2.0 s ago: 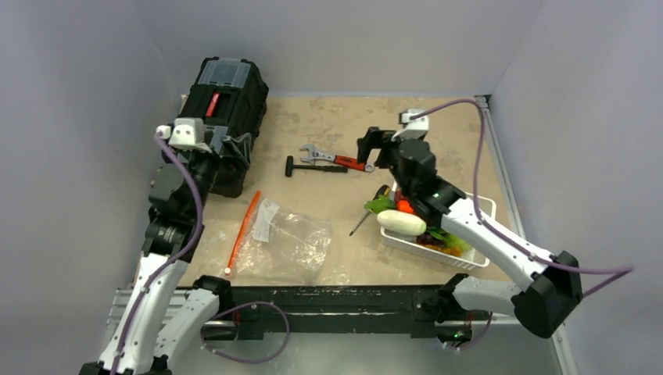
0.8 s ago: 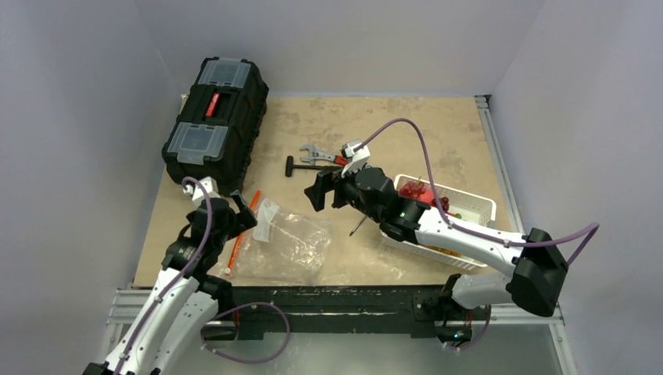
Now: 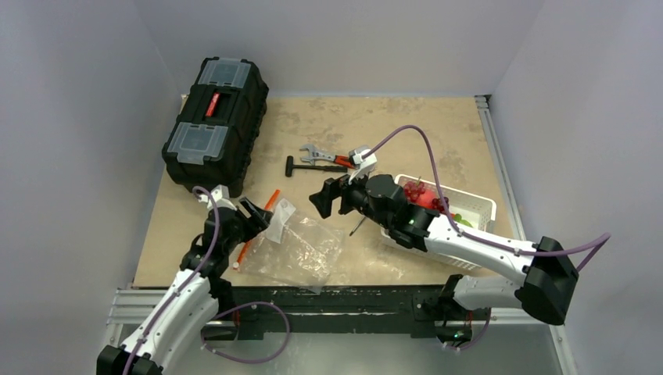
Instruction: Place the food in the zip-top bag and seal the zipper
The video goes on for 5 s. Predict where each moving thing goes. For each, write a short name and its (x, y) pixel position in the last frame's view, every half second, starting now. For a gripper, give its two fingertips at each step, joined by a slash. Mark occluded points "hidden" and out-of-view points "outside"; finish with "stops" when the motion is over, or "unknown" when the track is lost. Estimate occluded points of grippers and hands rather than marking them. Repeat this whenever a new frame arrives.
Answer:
clear zip-top bag with orange zipper: (291, 243) (295, 239) (271, 216) (255, 212) (272, 219) (279, 221) (280, 221) (278, 226) (278, 227) (277, 232) (275, 237)
robot's left gripper: (255, 223)/(270, 214) (278, 230)/(283, 227) (267, 201)/(267, 201) (250, 196)/(250, 196) (299, 223)/(299, 223) (302, 222)/(302, 222) (303, 223)/(303, 223) (305, 226)/(305, 226) (308, 226)/(310, 226) (294, 205)/(309, 211) (296, 213)/(303, 218)
robot's right gripper: (310, 197)/(334, 184) (308, 199)/(332, 186) (308, 202)/(332, 191) (306, 196)/(332, 192) (315, 192)/(339, 196) (315, 204)/(324, 208) (312, 206)/(322, 210) (307, 209)/(318, 214) (307, 209)/(311, 211) (307, 210)/(307, 210) (305, 209)/(305, 209)

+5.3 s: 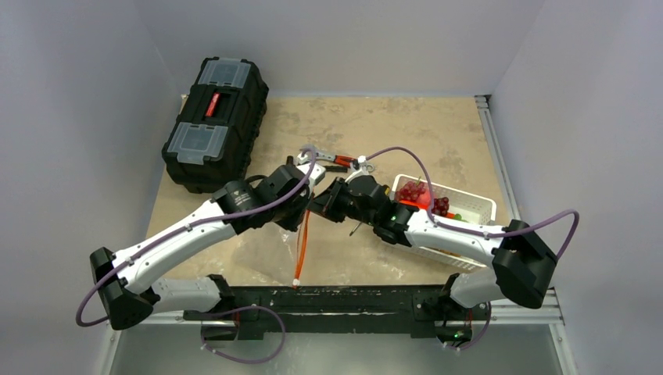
clear zip-top bag with orange zipper: (275, 240) (278, 240) (278, 239) (278, 238) (279, 237) (275, 231) (284, 214) (281, 208) stops
robot's left gripper: (296, 217)/(300, 219) (297, 216)/(305, 221) (298, 216)/(305, 219) (300, 222)/(304, 224) (298, 220)/(303, 223) (290, 214)/(290, 214) (294, 194)/(294, 194) (296, 192)/(296, 192) (287, 191)/(287, 191) stops
robot's right gripper: (304, 205)/(304, 205) (305, 205)/(305, 205) (306, 205)/(306, 205) (306, 204)/(306, 204) (306, 204)/(306, 204) (305, 207)/(305, 207) (318, 200)/(318, 200) (320, 203)/(331, 200) (362, 190)/(393, 191) (377, 217)/(409, 210) (382, 222)/(411, 212)

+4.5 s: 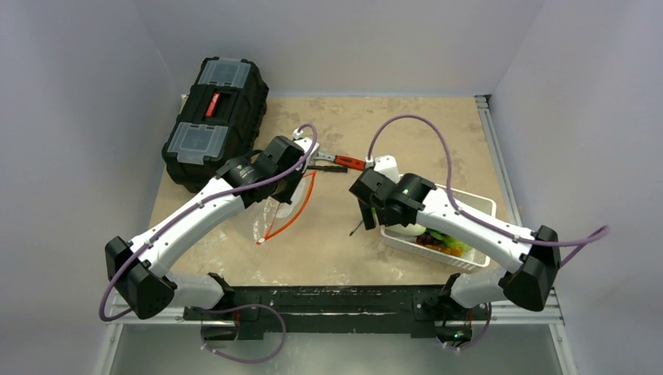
white radish with green leaves: (410, 226) (412, 227) (415, 228) (418, 228) (420, 231) (416, 224) (382, 201) (339, 182) (319, 179) (311, 188) (298, 200)
robot's right gripper: (377, 218)/(409, 211) (382, 222)/(411, 212) (388, 219)/(410, 213) (394, 216)/(422, 210) (400, 215)/(420, 210) (405, 202)/(423, 200) (381, 175)/(399, 176) (329, 162)/(338, 156) (321, 163)/(327, 154) (315, 170)/(323, 164) (301, 184)/(310, 185)

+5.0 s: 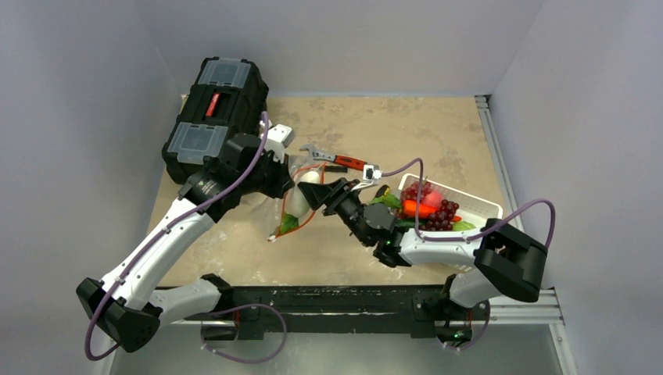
white radish with green leaves: (298, 200) (296, 208) (273, 210) (271, 211) (270, 211) (269, 211) (268, 211) (267, 211) (267, 211) (269, 213) (274, 216)
dark purple grape bunch: (438, 223) (438, 223) (438, 223) (438, 223) (438, 223) (437, 223) (437, 224) (437, 223) (441, 212) (436, 186) (398, 172)
orange carrot with green leaves: (414, 209) (414, 209) (414, 209) (414, 209) (414, 209) (414, 209) (413, 208) (411, 208) (414, 205) (421, 213) (423, 220)
robot's left gripper: (293, 183)/(293, 183) (295, 184)/(295, 184) (296, 185)/(296, 185) (294, 190)/(294, 190) (293, 190)/(293, 190) (294, 190)/(294, 190) (294, 191)/(294, 191) (294, 191)/(294, 191) (294, 192)/(294, 192) (297, 193)/(297, 193) (302, 195)/(302, 195)
robot's right gripper: (301, 184)/(310, 184) (300, 183)/(311, 189) (295, 191)/(314, 196) (305, 194)/(327, 192) (387, 184)/(412, 195) (437, 190)/(456, 211) (430, 204)/(450, 222) (440, 208)/(444, 212) (447, 201)/(447, 201) (449, 172)/(449, 172) (402, 155)/(402, 155)

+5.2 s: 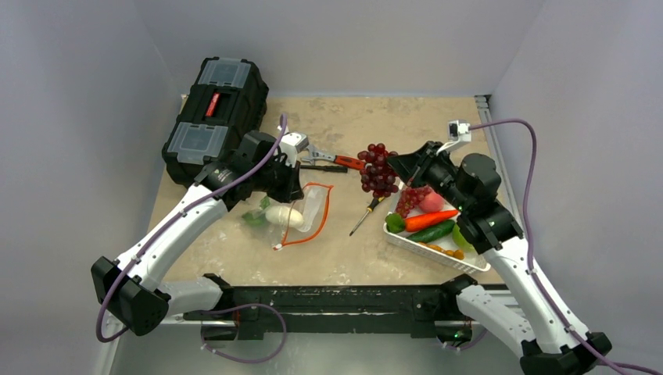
clear zip-top bag with orange zipper: (286, 215) (297, 215) (327, 210) (326, 218) (319, 219) (310, 213) (316, 223) (304, 221) (305, 222) (309, 216) (311, 221)
white radish with green leaves: (277, 216) (294, 220) (324, 228) (315, 234) (304, 233) (292, 219) (308, 250) (290, 243) (291, 244) (317, 239) (325, 245)
dark purple grape bunch: (378, 171) (339, 186) (335, 198) (336, 209) (332, 215) (319, 209) (321, 218) (312, 220) (315, 222) (309, 220) (308, 224)
robot's left gripper: (302, 195)/(302, 195) (311, 193)/(311, 193) (323, 187)/(323, 187) (327, 193)/(327, 193) (324, 193)/(324, 193) (323, 191)/(323, 191) (310, 189)/(310, 189) (309, 195)/(309, 195) (308, 196)/(308, 196) (295, 195)/(295, 195) (278, 213)/(279, 212)
robot's right gripper: (388, 157)/(388, 157) (349, 170)/(349, 170) (338, 180)/(338, 180) (339, 199)/(339, 199) (338, 210)/(338, 210) (315, 193)/(316, 193) (316, 194)/(333, 189) (338, 216)/(359, 212) (336, 218)/(347, 217) (329, 210)/(329, 210) (318, 209)/(318, 209)

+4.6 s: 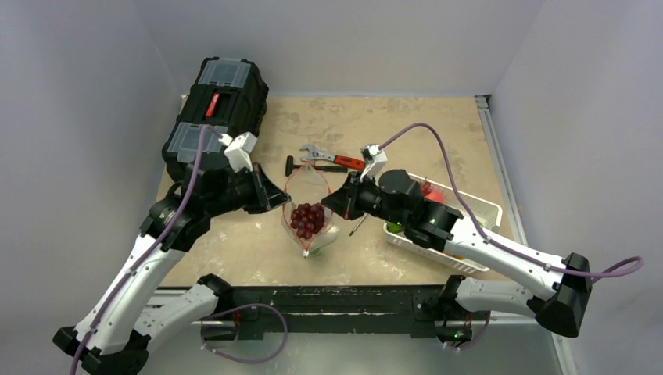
clear zip-top bag with orange zipper: (310, 214) (311, 222) (313, 230) (297, 218) (293, 213) stops
white radish with green leaves: (322, 238) (326, 246) (329, 254) (304, 245) (296, 242) stops
dark purple grape bunch: (308, 220) (308, 225) (309, 231) (295, 215) (291, 209) stops
robot's left gripper: (289, 196)/(289, 196) (277, 214)/(282, 214) (281, 213)/(285, 212) (280, 176)/(280, 176) (281, 185)/(281, 185) stops
robot's right gripper: (322, 202)/(322, 202) (317, 209)/(317, 209) (315, 209)/(315, 209) (309, 204)/(309, 204) (312, 201)/(327, 196) (361, 173)/(385, 174) (408, 174)/(432, 184) (407, 178)/(426, 188) (411, 184)/(423, 190) (420, 183)/(420, 183) (421, 166)/(421, 166)

